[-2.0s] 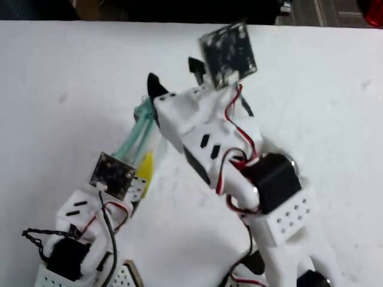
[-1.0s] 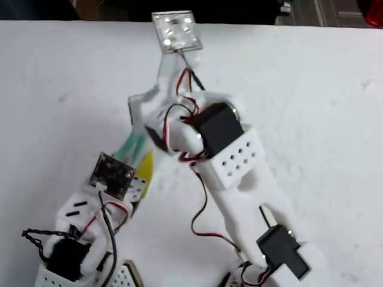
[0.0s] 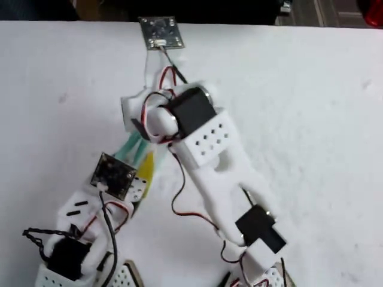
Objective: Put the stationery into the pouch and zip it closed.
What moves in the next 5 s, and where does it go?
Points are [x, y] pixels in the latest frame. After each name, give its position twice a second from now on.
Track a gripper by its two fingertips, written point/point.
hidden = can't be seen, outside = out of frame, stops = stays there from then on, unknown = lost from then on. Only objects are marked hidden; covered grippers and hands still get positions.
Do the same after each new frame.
translucent pouch with teal trim: [144, 139] [154, 125] [187, 103] [197, 108] [191, 146] [194, 156] [190, 146] [186, 135] [186, 135] [183, 134] [178, 135]
left gripper: [147, 149]/[153, 151] [136, 151]/[167, 165] [100, 143]/[144, 157] [102, 130]/[143, 146] [134, 137]/[168, 170] [150, 147]/[180, 172] [157, 151]/[175, 166] [163, 155]/[169, 160] [163, 155]/[170, 160] [163, 154]/[170, 160] [157, 150]/[174, 160]
right gripper: [142, 124]/[150, 121] [152, 106]/[159, 103] [177, 101]/[181, 96] [181, 106]/[184, 100] [184, 142]/[185, 134] [181, 165]/[178, 147] [177, 156]/[173, 124] [174, 148]/[168, 100] [179, 150]/[197, 121] [184, 138]/[201, 125] [187, 127]/[196, 120]

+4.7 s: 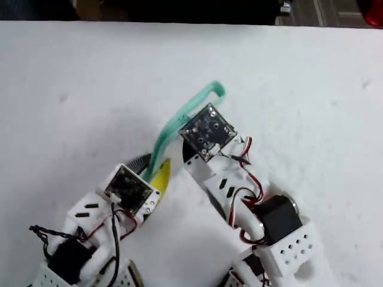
translucent pouch with teal trim: [181, 133] [176, 136] [170, 134] [166, 135] [162, 145] [160, 148] [160, 148] [166, 143] [169, 141] stops
left gripper: [162, 154]/[169, 159] [153, 148]/[178, 161] [147, 145]/[171, 157] [147, 147]/[162, 157] [150, 147]/[168, 160] [151, 147]/[158, 149] [155, 147]/[161, 149] [156, 148]/[163, 150] [158, 149]/[164, 151] stops
right gripper: [186, 129]/[196, 121] [187, 126]/[196, 119] [185, 118]/[192, 112] [177, 117]/[183, 112] [173, 125]/[179, 120] [172, 114]/[179, 110] [177, 102]/[183, 98] [200, 84]/[205, 81] [218, 73]/[223, 70] [222, 76]/[227, 73] [240, 97]/[255, 92]

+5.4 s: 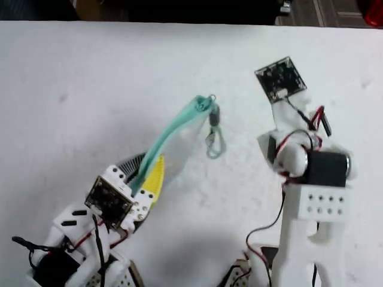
translucent pouch with teal trim: [171, 142] [171, 142] [172, 141] [172, 141] [171, 141] [166, 137] [156, 126] [145, 116] [182, 117] [190, 136] [191, 142]
left gripper: [156, 152]/[163, 154] [156, 152]/[163, 154] [157, 150]/[164, 152] [157, 150]/[164, 152] [157, 150]/[164, 152] [147, 149]/[159, 151] [122, 146]/[145, 150] [96, 143]/[132, 149] [87, 131]/[120, 130] [86, 130]/[120, 127] [83, 125]/[98, 125]
right gripper: [267, 132]/[305, 124] [240, 135]/[295, 117] [196, 118]/[240, 105] [170, 114]/[212, 102] [169, 127]/[197, 117] [166, 122]/[181, 115] [150, 103]/[162, 97] [135, 83]/[143, 80] [199, 89]/[206, 86] [238, 121]/[244, 120] [253, 111]/[276, 109]

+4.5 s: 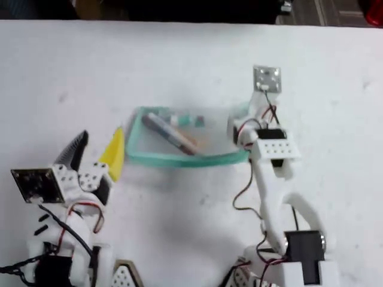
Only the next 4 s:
translucent pouch with teal trim: [190, 136] [191, 142] [192, 146] stops
left gripper: [86, 130]/[120, 127] [83, 125]/[98, 125] [74, 130]/[77, 131] [56, 149]/[60, 151] [79, 146]/[83, 146] [88, 158]/[92, 158] [96, 169]/[101, 169] [100, 174]/[104, 174] [100, 174]/[104, 174]
right gripper: [238, 121]/[244, 120] [253, 111]/[276, 109] [263, 124]/[296, 119] [266, 173]/[297, 161] [244, 166]/[269, 157] [244, 179]/[264, 172] [244, 192]/[260, 187] [244, 197]/[259, 193] [244, 197]/[259, 193]

